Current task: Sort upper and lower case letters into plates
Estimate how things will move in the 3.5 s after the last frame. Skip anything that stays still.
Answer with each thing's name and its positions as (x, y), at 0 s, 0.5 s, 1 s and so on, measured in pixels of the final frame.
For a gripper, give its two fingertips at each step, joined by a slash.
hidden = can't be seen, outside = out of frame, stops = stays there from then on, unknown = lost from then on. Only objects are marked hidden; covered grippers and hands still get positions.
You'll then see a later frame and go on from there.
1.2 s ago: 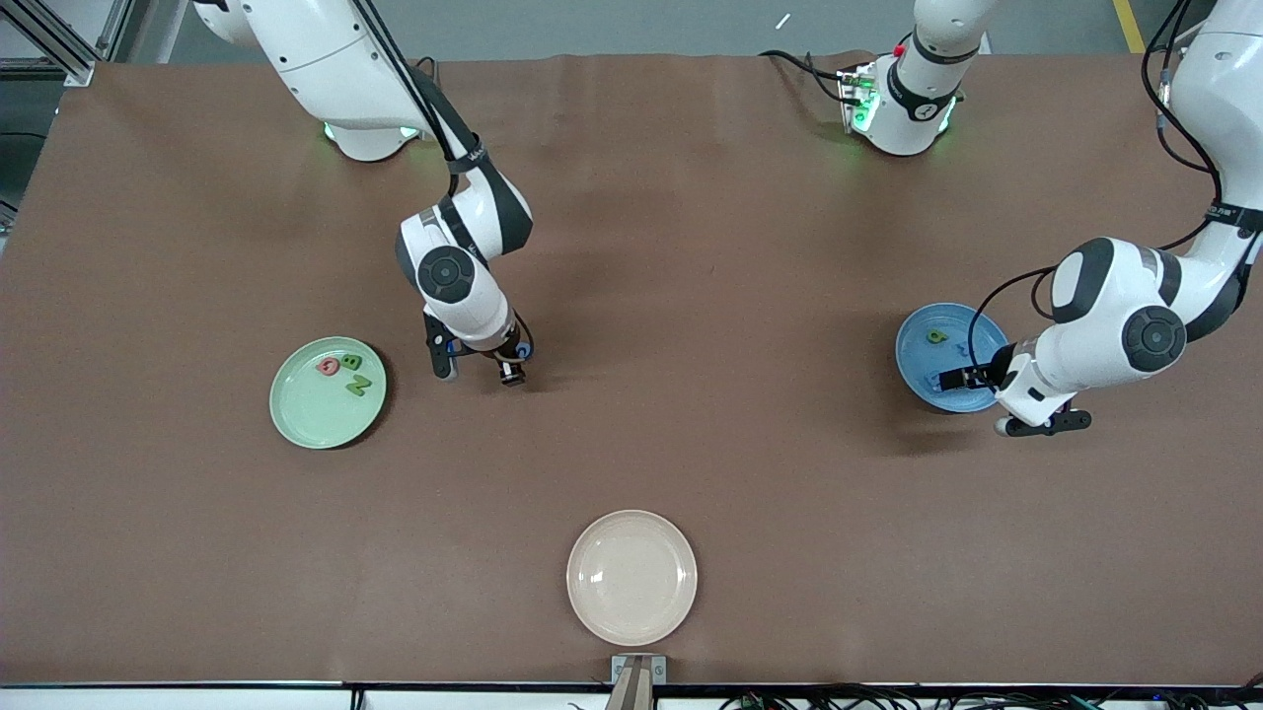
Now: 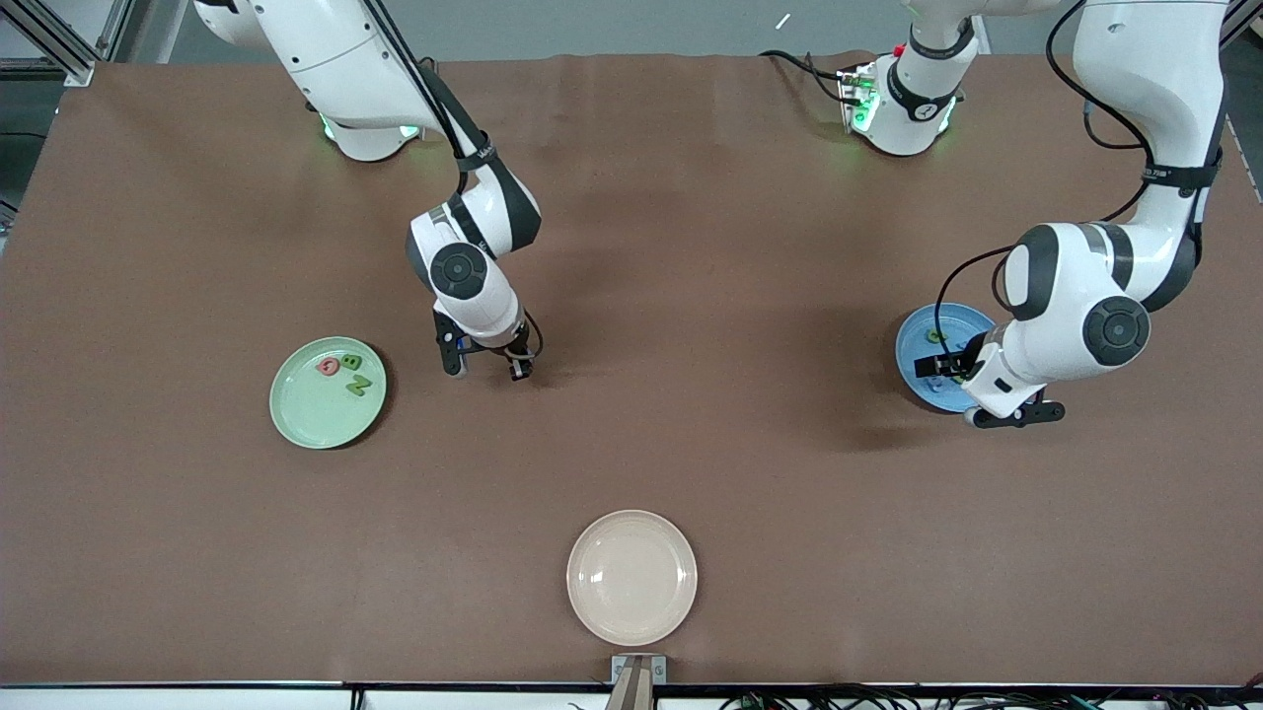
small round blue letter: (523, 351) hidden (364, 392) (340, 391) (326, 391) stops
robot's left gripper: (922, 372)/(975, 366) (924, 370)/(976, 364) (971, 337)/(1029, 330) (1037, 287)/(1105, 281) (1070, 283)/(1143, 277) (1097, 304)/(1177, 300) (1102, 305)/(1183, 300) (1108, 304)/(1189, 298)
robot's right gripper: (523, 349)/(527, 366) (467, 365)/(472, 382) (362, 389)/(368, 406) (315, 381)/(322, 397) (321, 383)/(328, 399) (313, 367)/(332, 404) (252, 348)/(298, 377) (174, 342)/(235, 351)

